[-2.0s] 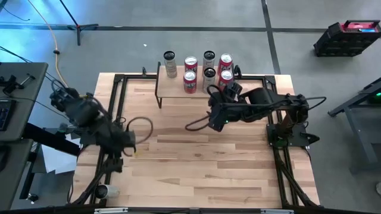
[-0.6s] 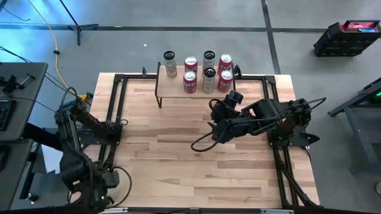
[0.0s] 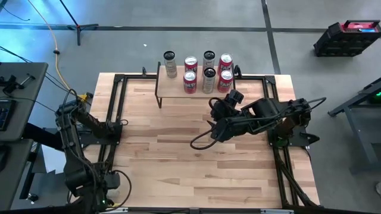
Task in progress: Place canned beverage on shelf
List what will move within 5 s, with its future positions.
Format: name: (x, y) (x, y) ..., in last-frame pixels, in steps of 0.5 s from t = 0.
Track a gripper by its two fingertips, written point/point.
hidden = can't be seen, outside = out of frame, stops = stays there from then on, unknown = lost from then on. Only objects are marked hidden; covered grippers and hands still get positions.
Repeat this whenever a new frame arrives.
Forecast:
slim silver can with black top: hidden hidden hidden hidden hidden hidden hidden (146, 134) (150, 128) (157, 104) (164, 75)
robot's left gripper: (102, 181)/(101, 200) (102, 182)/(101, 201) (104, 183)/(103, 202) (105, 181)/(103, 199) (106, 180)/(104, 196) (111, 178)/(109, 190) (121, 152)/(121, 163) (135, 132)/(137, 142) (143, 122)/(143, 133) (147, 93)/(148, 104) (154, 70)/(156, 81)
robot's right gripper: (208, 120)/(217, 103) (208, 120)/(217, 103) (208, 120)/(217, 103) (208, 121)/(217, 104) (208, 121)/(217, 104) (208, 118)/(217, 101) (207, 117)/(217, 101) (207, 117)/(217, 101) (207, 117)/(217, 101) (206, 112)/(217, 97) (206, 111)/(217, 96)

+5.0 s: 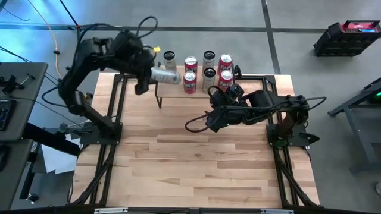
slim silver can with black top: (164, 75) (166, 75) (166, 76) (164, 79) (161, 82) (160, 84) (161, 84) (160, 82) (168, 89) (187, 102) (187, 130)
robot's left gripper: (154, 70)/(156, 81) (160, 65)/(163, 75) (157, 75)/(159, 84) (154, 77)/(156, 86) (154, 79)/(156, 88) (154, 78)/(156, 89) (155, 78)/(157, 88) (154, 76)/(157, 87) (154, 77)/(156, 88) (156, 80)/(157, 85) (160, 92)/(161, 97)
robot's right gripper: (206, 111)/(217, 96) (206, 114)/(217, 99) (206, 115)/(216, 100) (204, 114)/(215, 100) (201, 113)/(213, 98) (201, 113)/(212, 98) (201, 113)/(212, 98) (201, 113)/(212, 99) (201, 113)/(212, 99) (201, 113)/(212, 99) (200, 122)/(211, 109)

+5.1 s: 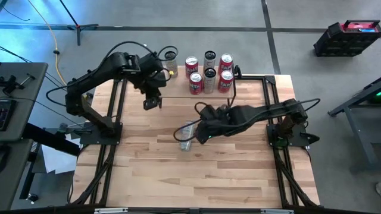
slim silver can with black top: (188, 136) (191, 137) (195, 139) (198, 140) (197, 141) (178, 134) (168, 120) (162, 115) (164, 123) (165, 126) (162, 124)
robot's left gripper: (160, 94)/(160, 99) (156, 105)/(155, 111) (148, 109)/(147, 115) (146, 114)/(144, 120) (141, 115)/(139, 122) (138, 113)/(136, 123) (146, 114)/(139, 128) (159, 117)/(149, 131) (171, 125)/(156, 137) (176, 134)/(158, 144) (177, 136)/(159, 146)
robot's right gripper: (198, 127)/(210, 115) (194, 129)/(208, 129) (193, 125)/(206, 130) (193, 126)/(205, 131) (194, 126)/(202, 129) (171, 118)/(178, 118) (155, 101)/(160, 93) (158, 113)/(156, 100) (163, 120)/(157, 106) (165, 125)/(158, 112) (161, 122)/(155, 109)

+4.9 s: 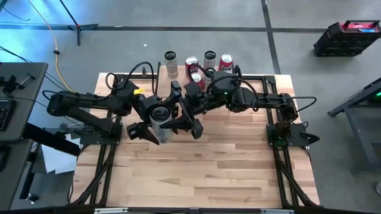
slim silver can with black top: (162, 124) (161, 124) (163, 122) (167, 115) (168, 106) (169, 97) (167, 90) (166, 85) (170, 83) (171, 88) (171, 91)
robot's left gripper: (177, 135)/(160, 145) (174, 136)/(158, 144) (174, 135)/(160, 142) (176, 111)/(170, 121) (164, 82)/(171, 90) (166, 89)/(176, 92) (164, 92)/(174, 92) (163, 87)/(172, 86) (166, 86)/(176, 86) (169, 88)/(179, 88) (166, 84)/(177, 84)
robot's right gripper: (161, 122)/(155, 109) (163, 124)/(156, 111) (163, 125)/(155, 110) (169, 112)/(168, 92) (179, 86)/(192, 70) (183, 101)/(193, 84) (185, 103)/(195, 85) (185, 101)/(196, 84) (185, 102)/(195, 85) stops

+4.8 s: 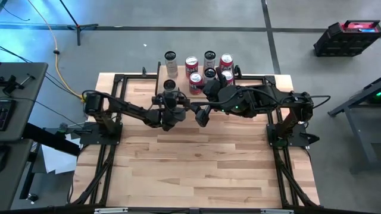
slim silver can with black top: (171, 92) (171, 89) (172, 86) (170, 83) stops
robot's left gripper: (167, 87)/(178, 87) (168, 82)/(178, 83) (169, 81)/(179, 83) (166, 79)/(176, 80) (165, 77)/(175, 78) (164, 74)/(175, 75) (165, 67)/(176, 68) (165, 65)/(176, 66) (165, 65)/(176, 67) (165, 63)/(176, 65) (151, 57)/(163, 59)
robot's right gripper: (186, 104)/(196, 87) (186, 104)/(196, 88) (187, 105)/(197, 89) (187, 105)/(197, 89) (186, 105)/(196, 89) (186, 105)/(196, 89) (186, 106)/(196, 90) (186, 108)/(196, 92) (186, 108)/(195, 92) (186, 108)/(195, 92) (183, 111)/(192, 94)

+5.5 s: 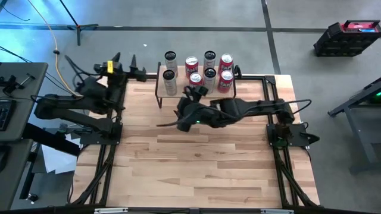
robot's left gripper: (120, 53)/(134, 55) (121, 64)/(134, 69) (131, 74)/(141, 82) (135, 68)/(145, 76) (134, 60)/(145, 67) stops
robot's right gripper: (176, 110)/(184, 94) (167, 100)/(176, 95) (171, 110)/(175, 109) (180, 122)/(180, 121) (174, 131)/(174, 131) (176, 122)/(176, 122) (171, 99)/(171, 99) (171, 94)/(171, 94) (171, 92)/(171, 92) (171, 94)/(171, 94) (175, 91)/(175, 91)

